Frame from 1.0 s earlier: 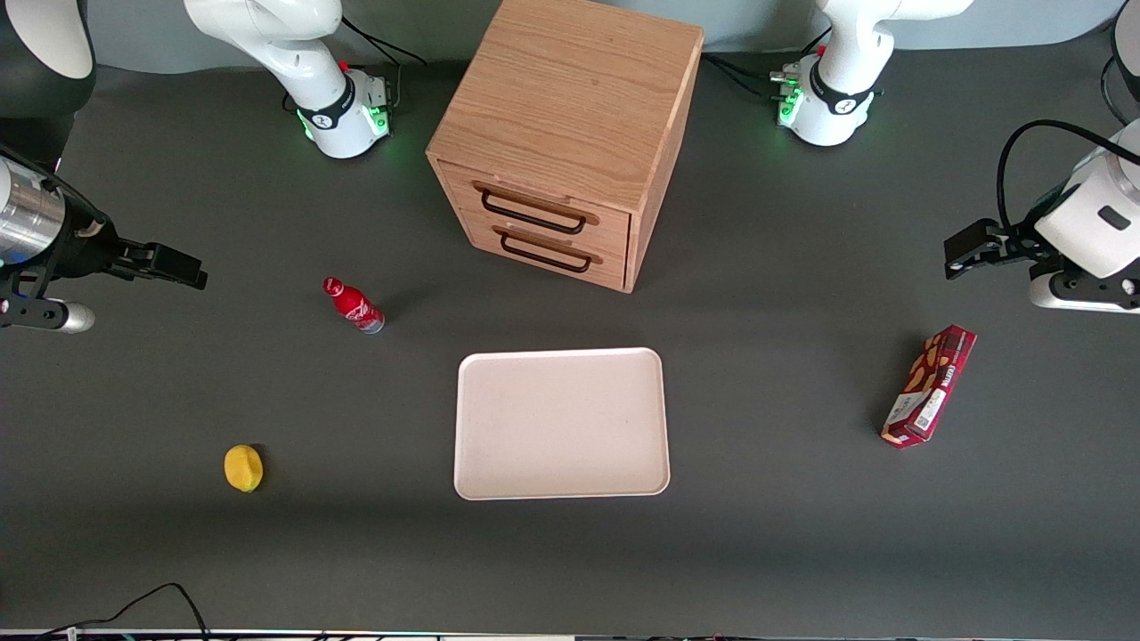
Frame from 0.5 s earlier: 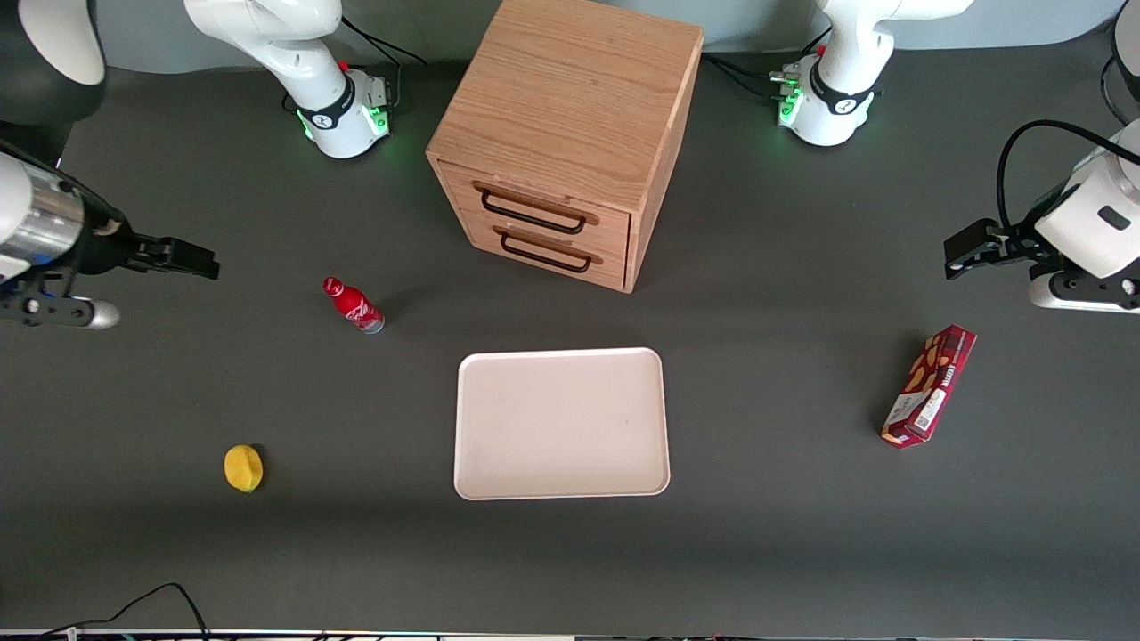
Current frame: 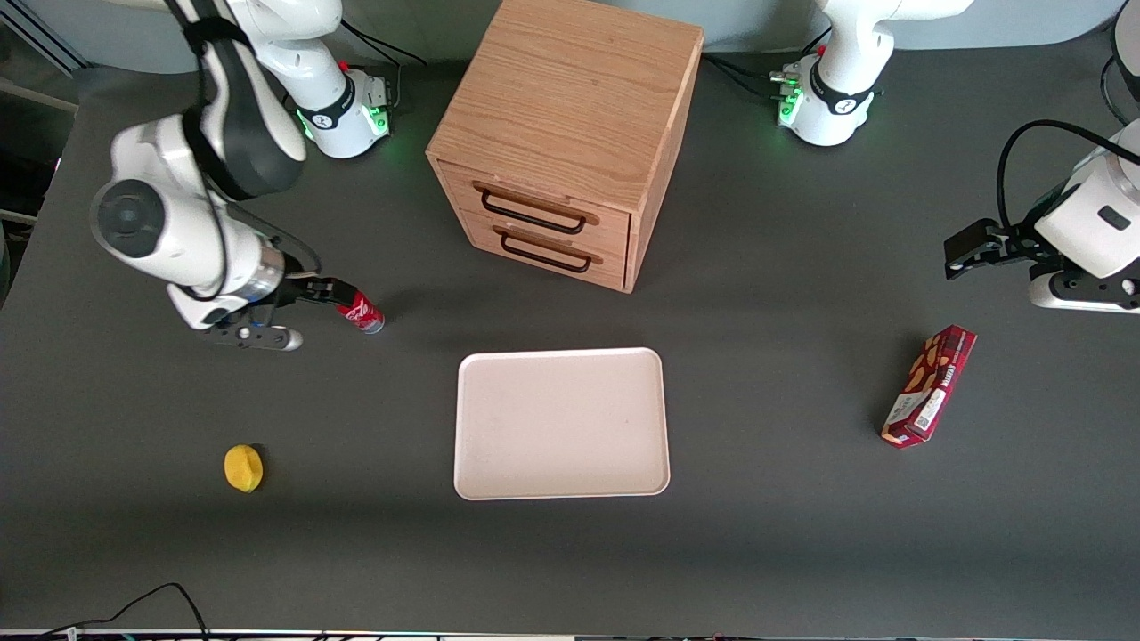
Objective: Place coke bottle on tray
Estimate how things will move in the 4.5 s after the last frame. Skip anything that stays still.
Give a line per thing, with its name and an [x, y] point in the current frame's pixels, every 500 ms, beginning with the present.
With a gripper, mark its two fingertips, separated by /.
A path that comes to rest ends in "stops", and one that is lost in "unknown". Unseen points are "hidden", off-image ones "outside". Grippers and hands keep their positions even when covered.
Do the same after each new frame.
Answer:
red coke bottle: [354, 306] [354, 306] [354, 306] [344, 309] [338, 349] [428, 433] [458, 455] [466, 460] stops
gripper: [298, 298]/[351, 303] [321, 295]/[366, 299] [336, 295]/[352, 297] [314, 294]/[332, 295] [284, 330]/[305, 330] [412, 429]/[430, 434] [432, 446]/[448, 452] [429, 448]/[456, 458] [301, 404]/[363, 417] [127, 304]/[196, 308]

